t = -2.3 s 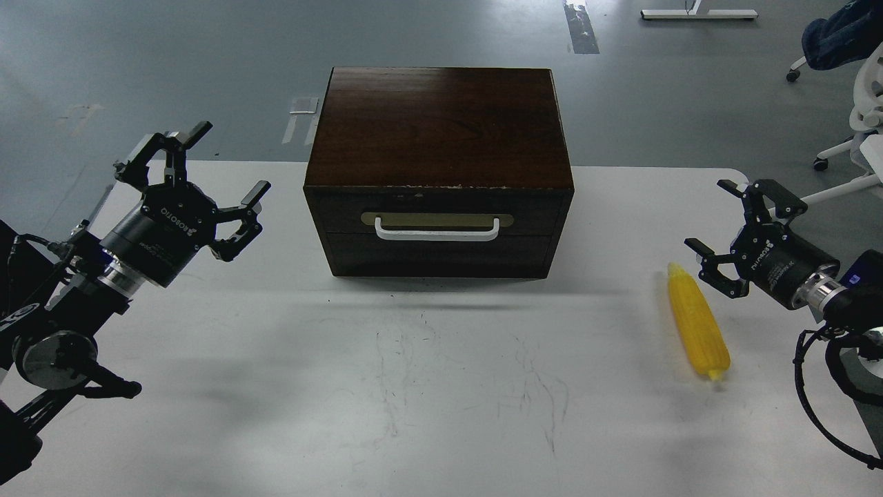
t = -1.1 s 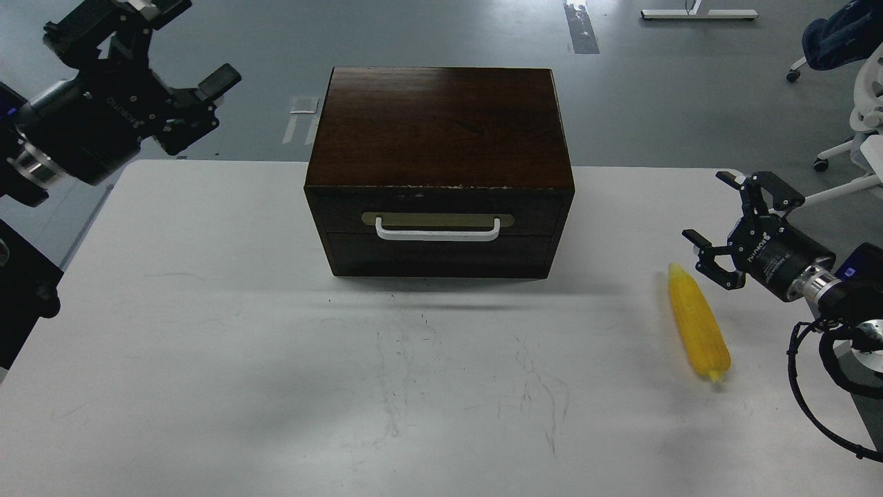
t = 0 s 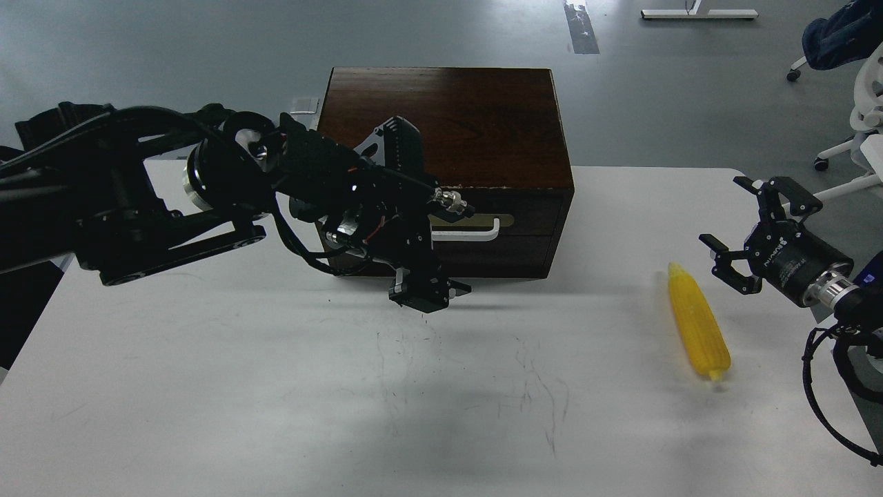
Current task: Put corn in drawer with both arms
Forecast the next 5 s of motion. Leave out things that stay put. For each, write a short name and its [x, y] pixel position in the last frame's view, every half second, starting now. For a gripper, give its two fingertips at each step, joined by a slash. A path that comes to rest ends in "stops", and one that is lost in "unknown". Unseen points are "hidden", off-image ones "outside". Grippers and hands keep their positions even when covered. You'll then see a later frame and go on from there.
dark wooden drawer with white handle: [437, 217] [437, 217] [437, 217] [437, 217] [437, 217] [437, 217] [437, 226] [437, 236] [436, 244] stops
robot's left gripper: [466, 284]/[460, 216] [468, 275]/[461, 210] [457, 273]/[448, 210] [456, 269]/[446, 208] [453, 279]/[445, 219] [453, 287]/[447, 227] [455, 301]/[451, 240] [451, 331]/[452, 267] [439, 346]/[441, 280] [438, 365]/[443, 297] [443, 338]/[448, 270]

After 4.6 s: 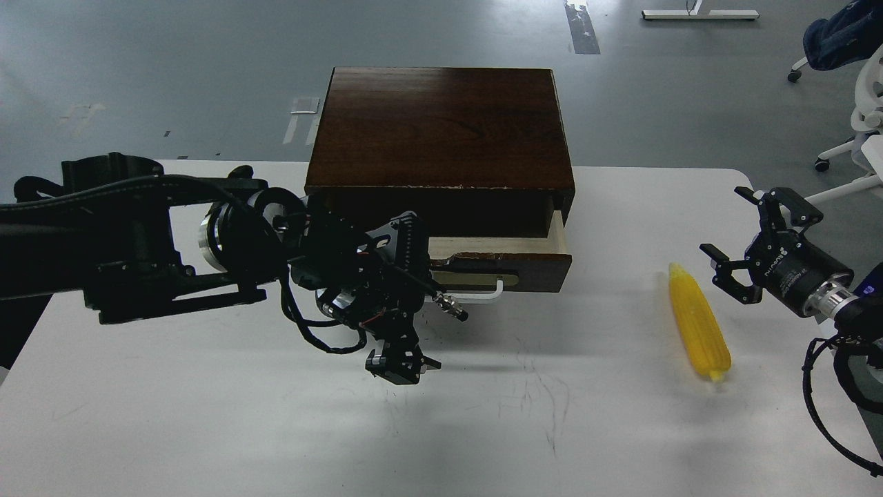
yellow corn cob: [698, 322] [698, 322] [698, 322] [698, 322] [698, 322] [698, 322] [698, 322] [695, 321] [700, 253] [645, 147] [505, 123]
robot's left gripper: [439, 368]/[446, 300] [444, 334]/[449, 266] [476, 320]/[477, 243] [449, 1]/[441, 65] [243, 37]/[275, 105] [254, 47]/[288, 113] [257, 59]/[289, 124] [257, 60]/[289, 124] [256, 58]/[289, 123] [251, 51]/[285, 116] [249, 50]/[283, 115]
robot's right gripper: [745, 181]/[711, 234] [745, 181]/[710, 234] [749, 181]/[714, 234] [748, 182]/[712, 234] [750, 205]/[738, 259] [759, 251]/[790, 279] [705, 303]/[743, 311] [704, 326]/[716, 328] [714, 288]/[718, 289] [677, 136]/[682, 136] [523, 112]/[527, 107]

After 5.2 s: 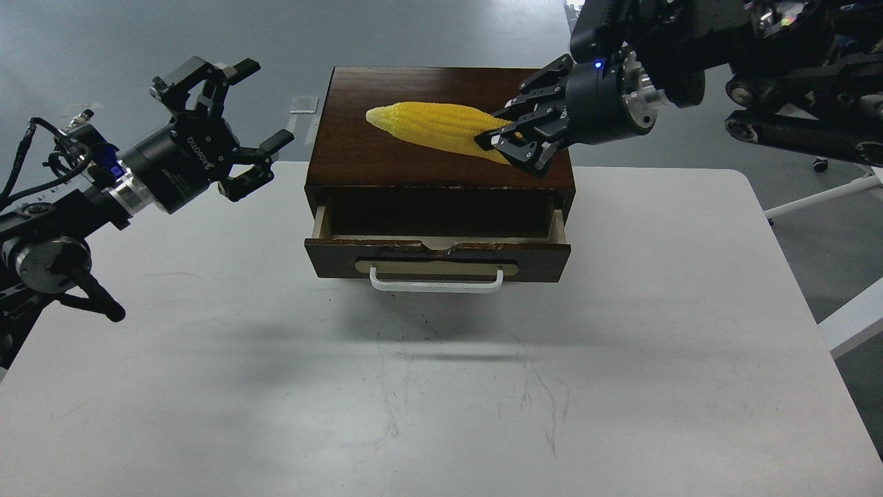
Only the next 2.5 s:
yellow corn cob: [444, 131] [426, 177] [430, 212] [450, 228] stops
robot's left gripper: [249, 51]/[283, 116] [247, 51]/[281, 116] [247, 53]/[282, 118] [246, 52]/[281, 117] [247, 59]/[281, 124] [242, 73]/[281, 134]
robot's right gripper: [483, 130]/[486, 122] [456, 193]/[457, 181] [458, 221]/[465, 174] [450, 206]/[461, 147] [531, 9]/[577, 9] [718, 64]/[707, 120]

